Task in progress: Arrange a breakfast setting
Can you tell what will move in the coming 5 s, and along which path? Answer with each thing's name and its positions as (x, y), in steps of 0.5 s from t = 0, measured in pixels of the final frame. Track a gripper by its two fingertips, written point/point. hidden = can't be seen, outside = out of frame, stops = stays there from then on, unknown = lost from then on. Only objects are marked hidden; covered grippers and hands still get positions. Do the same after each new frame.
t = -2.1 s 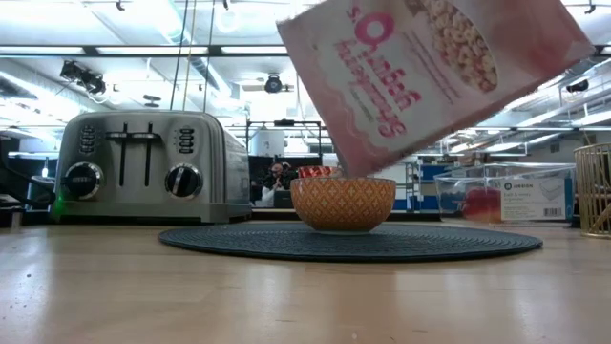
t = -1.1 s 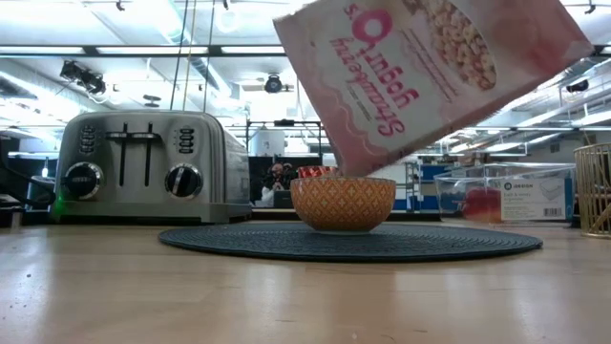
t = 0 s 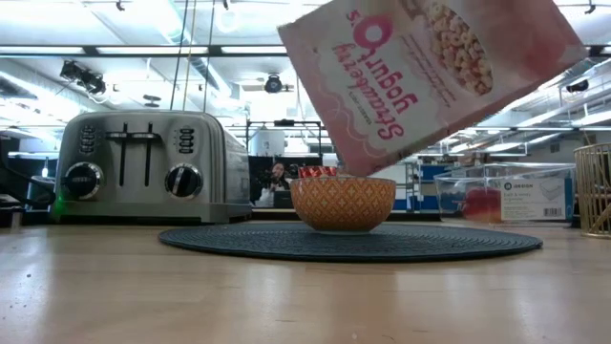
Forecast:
pink cereal box: (432, 43) (417, 52) (438, 49) (456, 14) (464, 9) (472, 3) (479, 0) (482, 0) hidden hidden hidden

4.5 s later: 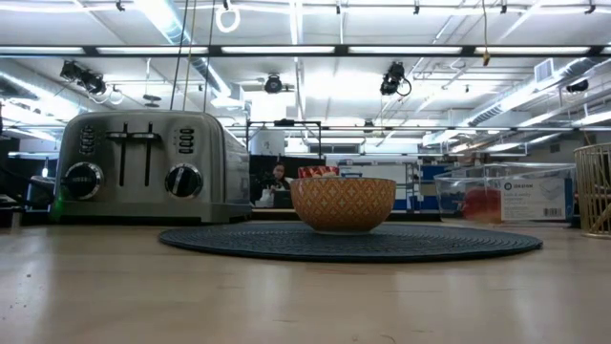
pink cereal box: hidden hidden hidden hidden hidden hidden (140, 0) (42, 0) (12, 0) hidden hidden

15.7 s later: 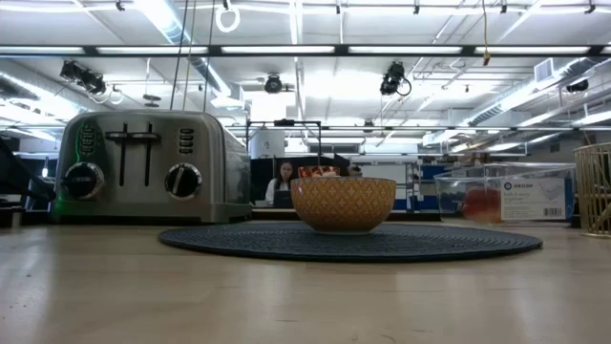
robot's left gripper: outside outside outside outside outside outside outside (251, 16)/(261, 6) (260, 20)/(270, 11) (236, 25)/(247, 18) (236, 26)/(247, 20)
robot's right gripper: outside outside outside outside outside outside outside outside/(356, 2) (332, 64)/(341, 75) (316, 145)/(323, 149) (309, 168)/(312, 169)

